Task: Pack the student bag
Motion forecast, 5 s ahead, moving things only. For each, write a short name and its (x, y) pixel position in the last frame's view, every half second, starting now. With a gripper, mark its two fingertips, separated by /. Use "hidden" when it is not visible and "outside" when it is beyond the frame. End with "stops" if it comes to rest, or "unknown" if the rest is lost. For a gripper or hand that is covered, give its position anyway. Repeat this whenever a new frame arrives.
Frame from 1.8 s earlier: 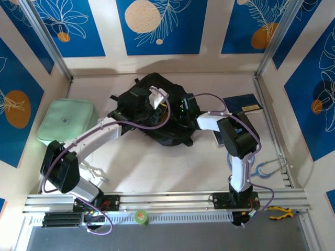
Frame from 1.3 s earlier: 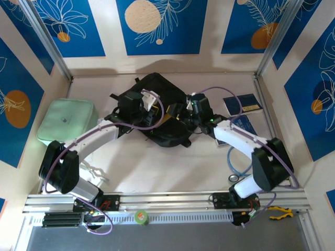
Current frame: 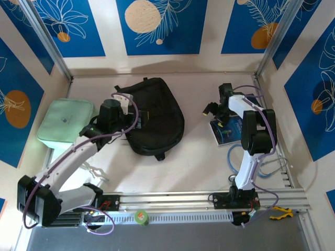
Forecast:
blue Little Prince book: (232, 129) (216, 141) (213, 143) (213, 143) (213, 143) (212, 143) (212, 141) (211, 139) (202, 129) (191, 118) (185, 117)
left gripper: (148, 115)/(148, 118) (158, 112)/(158, 115) (187, 120)/(185, 123) (204, 137)/(202, 139) (205, 142)/(204, 143) (204, 144)/(203, 146) (204, 141)/(203, 143) (205, 136)/(203, 139) (195, 125)/(193, 129) (184, 114)/(182, 119) (181, 111)/(180, 114)
right gripper: (204, 114)/(220, 125) (187, 132)/(202, 142) (206, 132)/(219, 145) (217, 142)/(226, 155) (218, 144)/(226, 156) (217, 144)/(224, 154) (216, 142)/(221, 149) (216, 139)/(218, 143) (208, 130)/(209, 133) (198, 122)/(199, 124) (196, 121)/(198, 125)

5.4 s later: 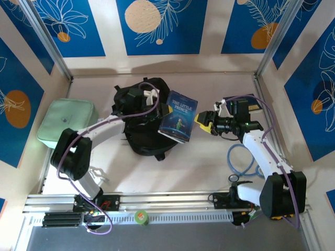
blue Little Prince book: (178, 117) (162, 96) (158, 85) (160, 81) (162, 85) (181, 95) (205, 109) (208, 115) (209, 116) (210, 118) (202, 123)
left gripper: (172, 109)/(171, 112) (156, 94)/(155, 96) (151, 85)/(151, 87) (154, 81)/(154, 85) (155, 81)/(155, 90) (161, 102)/(161, 108) (170, 141)/(167, 144) (175, 141)/(173, 143) (176, 141)/(174, 143) (174, 129)/(172, 131) (172, 113)/(171, 115)
right gripper: (195, 119)/(200, 127) (180, 108)/(184, 123) (175, 95)/(175, 112) (170, 86)/(169, 103) (173, 92)/(174, 98) (189, 100)/(191, 104) (212, 115)/(214, 118) (215, 120)/(216, 123) (216, 120)/(218, 123) (216, 123)/(218, 126) (209, 129)/(211, 132)

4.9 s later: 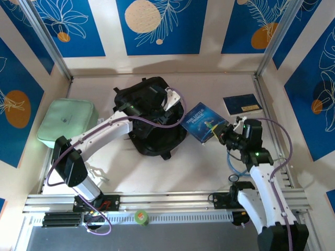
blue Little Prince book: (204, 122) (192, 125) (177, 119) (164, 118) hidden hidden hidden hidden hidden hidden hidden
navy notebook with yellow label: (243, 105) (243, 105) (243, 105) (243, 105) (243, 105) (243, 105) (243, 105) (243, 105) (242, 105) (236, 109) (221, 126)
left gripper: (172, 113)/(171, 116) (173, 112)/(171, 114) (173, 111)/(171, 114) (173, 111)/(171, 113) (173, 110)/(171, 112) (172, 107)/(171, 109) (168, 120)/(166, 123) (164, 123)/(162, 127) (160, 121)/(159, 125) (164, 119)/(163, 123) (174, 116)/(173, 119)
right gripper: (211, 129)/(213, 132) (200, 131)/(202, 134) (185, 123)/(186, 126) (172, 122)/(174, 125) (161, 116)/(162, 120) (163, 115)/(164, 124) (191, 111)/(200, 123) (209, 102)/(221, 115) (220, 91)/(234, 105) (216, 100)/(228, 113) (203, 118)/(215, 132)

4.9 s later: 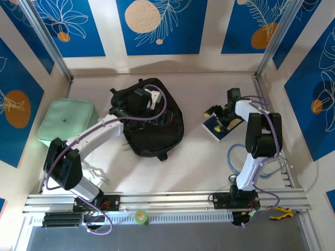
navy notebook with yellow label: (224, 123) (208, 143) (208, 143) (208, 143) (207, 143) (207, 142) (206, 135) (206, 124) (199, 118) (190, 116) (178, 111)
left gripper: (173, 116)/(172, 120) (182, 114)/(181, 117) (201, 133)/(199, 135) (202, 141)/(201, 142) (202, 142)/(200, 144) (202, 142)/(200, 144) (196, 132)/(195, 135) (187, 117)/(186, 122) (183, 111)/(182, 116) (181, 110)/(180, 113) (174, 106)/(173, 108)
right gripper: (205, 115)/(216, 129) (194, 139)/(207, 150) (213, 138)/(221, 149) (216, 139)/(223, 150) (215, 139)/(222, 149) (215, 140)/(220, 147) (215, 134)/(219, 139) (216, 125)/(218, 128) (210, 120)/(213, 123) (202, 117)/(205, 122) (196, 114)/(201, 123)

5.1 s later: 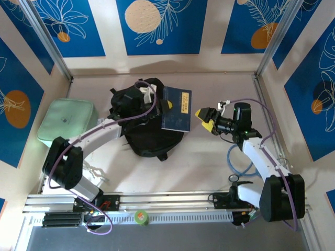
navy notebook with yellow label: (176, 109) (171, 96) (173, 90) (184, 94) (195, 98) (201, 103) (203, 106) (206, 107) (210, 109) stops
left gripper: (172, 105)/(171, 107) (167, 94)/(166, 97) (164, 94)/(163, 97) (166, 110)/(164, 114) (168, 125)/(165, 131) (167, 142)/(163, 146) (165, 152)/(160, 154) (162, 148)/(159, 150) (158, 141)/(155, 142) (155, 140)/(153, 142) (153, 140)/(151, 142)
right gripper: (195, 114)/(202, 124) (183, 104)/(187, 115) (180, 99)/(181, 110) (190, 102)/(191, 110) (200, 105)/(201, 109) (205, 109)/(207, 112) (207, 111)/(209, 115) (210, 112)/(212, 115) (215, 115)/(216, 118) stops

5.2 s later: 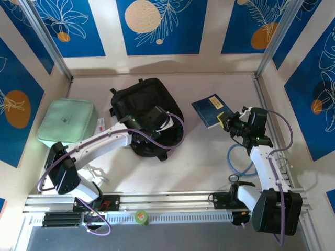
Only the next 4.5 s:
black backpack: (149, 117) (153, 115) stops
navy notebook with yellow label: (213, 111) (208, 119) (194, 124) (178, 125) (163, 119) hidden hidden hidden hidden hidden
left gripper: (152, 140)/(150, 142) (157, 131)/(155, 132) (161, 127)/(159, 128) (164, 126)/(161, 127) (164, 126)/(162, 128) (165, 126)/(163, 128) (170, 128)/(167, 130) (153, 128)/(151, 130) (136, 128)/(135, 131) (132, 126)/(131, 129)
right gripper: (217, 116)/(219, 119) (214, 124)/(215, 127) (200, 127)/(201, 130) (184, 126)/(185, 128) (169, 118)/(170, 121) (167, 117)/(169, 122) (183, 120)/(189, 130) (188, 119)/(197, 130) (192, 118)/(204, 129) (194, 118)/(206, 129)

